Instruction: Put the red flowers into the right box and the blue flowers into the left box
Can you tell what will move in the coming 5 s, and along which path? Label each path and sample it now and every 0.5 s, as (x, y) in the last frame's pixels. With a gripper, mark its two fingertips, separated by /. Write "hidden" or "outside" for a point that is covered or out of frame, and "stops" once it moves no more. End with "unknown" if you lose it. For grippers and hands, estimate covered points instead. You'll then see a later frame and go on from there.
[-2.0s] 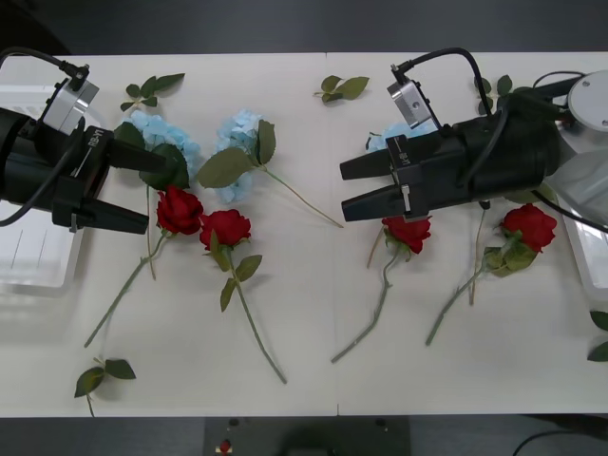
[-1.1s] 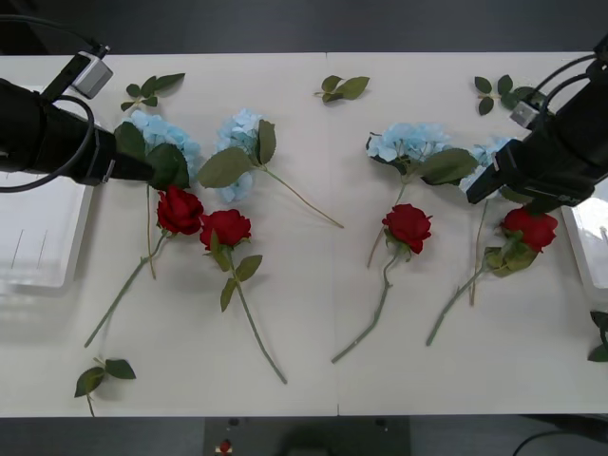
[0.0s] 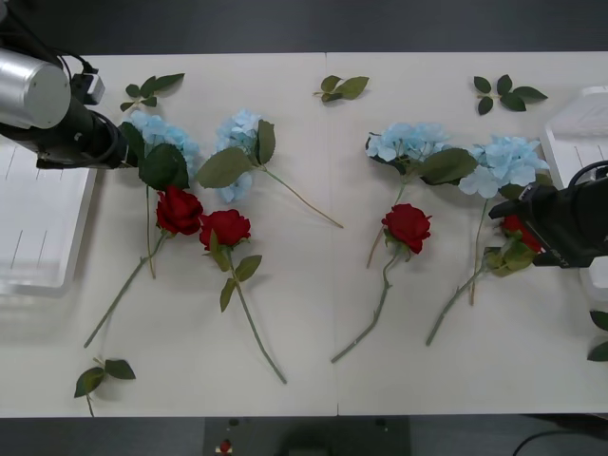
blue hydrangea: (157, 168) (157, 168) (157, 168) (154, 168) (151, 168) (154, 160) (107, 91) (31, 57) (8, 99) (15, 144) (21, 159)
red rose with leaves: (504, 256) (504, 256) (504, 256) (502, 252) (498, 247) (496, 240) (545, 203) (571, 177) (565, 190) (559, 199) (559, 199)
left gripper: (127, 154)/(133, 163) (129, 169)/(147, 176) (129, 184)/(155, 190) (132, 189)/(152, 193) (136, 191)/(147, 194) (142, 185)/(147, 187) (93, 118)/(98, 121) outside outside outside outside
right gripper: (490, 214)/(523, 251) (482, 226)/(516, 264) (475, 228)/(510, 265) (480, 230)/(504, 256) (487, 232)/(500, 246) (492, 229)/(498, 235) (547, 190)/(551, 195) (593, 171)/(596, 177) (571, 187)/(574, 193) (555, 202)/(557, 207) (559, 203)/(561, 208)

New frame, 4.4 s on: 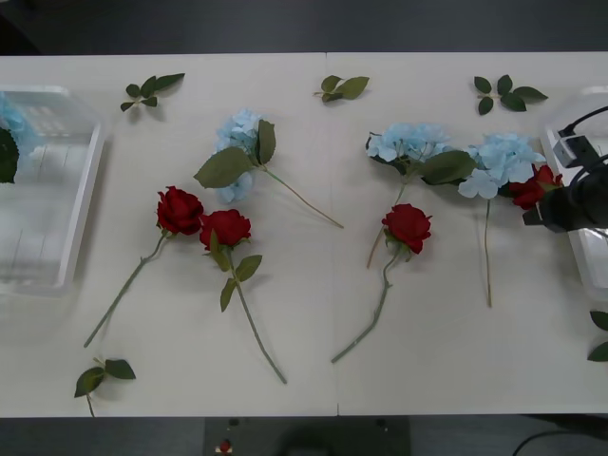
blue hydrangea: (13, 141) (20, 156) (22, 159) stops
red rose with leaves: (559, 199) (559, 199) (559, 199) (557, 201) (558, 199) (558, 195) (572, 162) (596, 118) hidden hidden hidden
red rose with bare stem: (161, 240) (161, 240) (161, 240) (161, 240) (161, 240) (161, 240) (161, 240) (161, 240) (161, 240) (161, 240) (152, 225)
left gripper: outside outside (3, 152)/(11, 162) (45, 169)/(75, 174) (91, 199)/(123, 204) (123, 229)/(150, 235) (136, 246)/(159, 255) (147, 247)/(166, 258) (153, 245)/(166, 254) (158, 244)/(166, 249) (152, 226)/(158, 230)
right gripper: (554, 202)/(557, 207) (558, 203)/(561, 208) (558, 203)/(561, 208) (552, 203)/(556, 207) (551, 200)/(555, 205) (549, 196)/(553, 200) (547, 191)/(551, 196) outside outside outside outside

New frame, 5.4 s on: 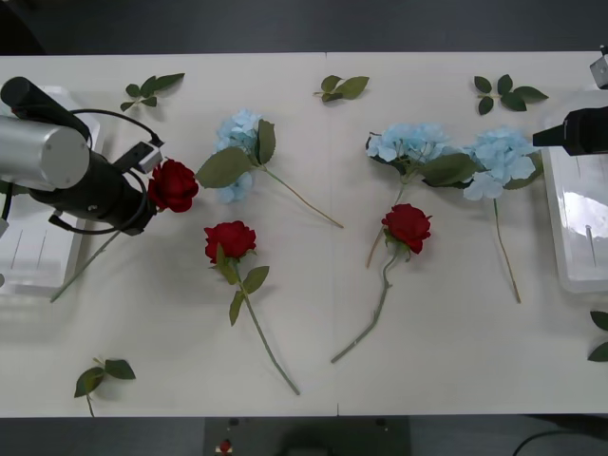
red rose with bare stem: (144, 210) (159, 164) (191, 126) (249, 99) (300, 76) (310, 72) (311, 72) (310, 72) (308, 72) (306, 70) (313, 70)
left gripper: (144, 209)/(149, 213) (160, 173)/(164, 175) (193, 140)/(197, 141) (254, 112)/(258, 111) (308, 83)/(312, 82) (318, 74)/(322, 73) (319, 75)/(323, 74) (319, 75)/(323, 74) (319, 75)/(323, 74) (319, 74)/(323, 73) (313, 88)/(331, 59)
right gripper: (533, 140)/(555, 144) (507, 171)/(529, 175) (486, 188)/(506, 191) (473, 182)/(490, 185) (462, 173)/(473, 180) (424, 179)/(431, 194) (364, 182)/(367, 203) (310, 163)/(300, 186) (276, 157)/(265, 174) (262, 162)/(259, 167) (262, 162)/(259, 167)

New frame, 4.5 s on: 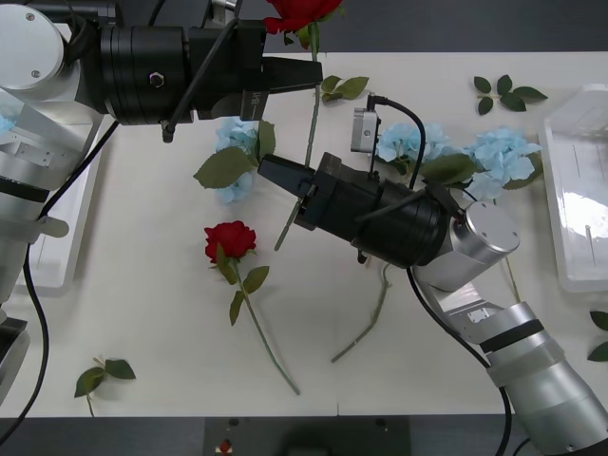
red rose with bare stem: (306, 70) (313, 70) (330, 70) (437, 81) (568, 86) (604, 84) hidden (593, 144) (586, 158) stops
left gripper: (319, 74)/(323, 73) (313, 88)/(331, 59) (311, 93)/(335, 50) (288, 95)/(316, 61) (222, 115)/(259, 92) (169, 142)/(209, 139) (181, 169)/(219, 174) (237, 173)/(279, 166) (258, 182)/(301, 180) (227, 226)/(267, 226) (204, 262)/(242, 265)
right gripper: (262, 162)/(259, 167) (262, 162)/(259, 167) (278, 163)/(275, 168) (401, 174)/(399, 178) (565, 193)/(564, 197) outside outside outside outside outside (521, 190)/(547, 196)

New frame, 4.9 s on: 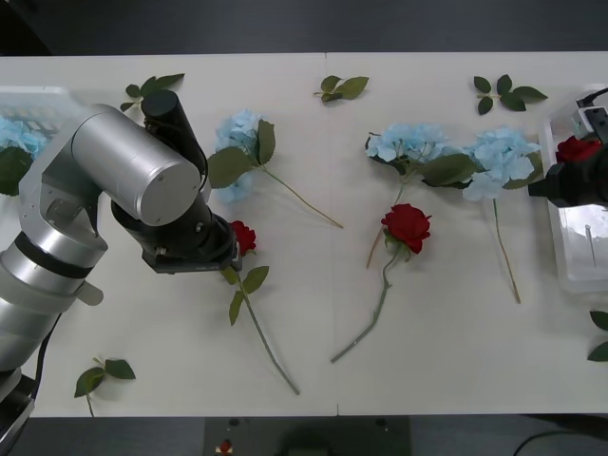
red rose with leaves: (242, 279) (242, 279) (242, 279) (242, 279) (242, 279) (242, 279) (251, 265) (259, 251) (255, 210) (251, 170) (254, 130)
blue hydrangea: (500, 178) (500, 178) (500, 178) (498, 178) (496, 180) (496, 172) (506, 117) (516, 62) (492, 59) (468, 55) (479, 83)
left gripper: (201, 260)/(239, 263) (215, 270)/(252, 272) (228, 280)/(265, 281) (233, 290)/(267, 291) (236, 300)/(268, 298) (244, 295)/(253, 295) (249, 280)/(256, 281) (254, 264)/(259, 266) (256, 235)/(261, 236) (259, 206)/(263, 206) (267, 166)/(271, 165)
right gripper: (528, 189)/(553, 195) (494, 196)/(523, 200) (461, 203)/(494, 205) (468, 204)/(492, 206) (480, 205)/(489, 206) (485, 196)/(489, 198) (487, 145)/(488, 147) (489, 94)/(486, 97) (462, 91)/(459, 94) (434, 88)/(431, 91) (450, 113)/(447, 117)

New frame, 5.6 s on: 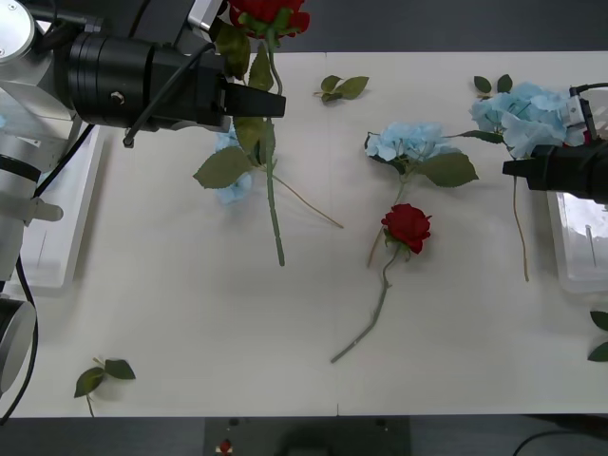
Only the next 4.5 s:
red rose with leaves: (262, 82) (286, 84) (295, 87) stops
blue hydrangea: (522, 141) (503, 172) (506, 174) stops
left gripper: (281, 107)/(285, 106) (302, 118)/(306, 118) (309, 128)/(313, 128) stops
right gripper: (505, 166)/(503, 169) (508, 172)/(496, 171) (510, 165)/(495, 162) (516, 132)/(502, 136) (460, 171)/(448, 160) (386, 210)/(383, 231) (327, 219)/(312, 247) (293, 218)/(266, 247) (276, 209)/(257, 225) (273, 212)/(266, 219)

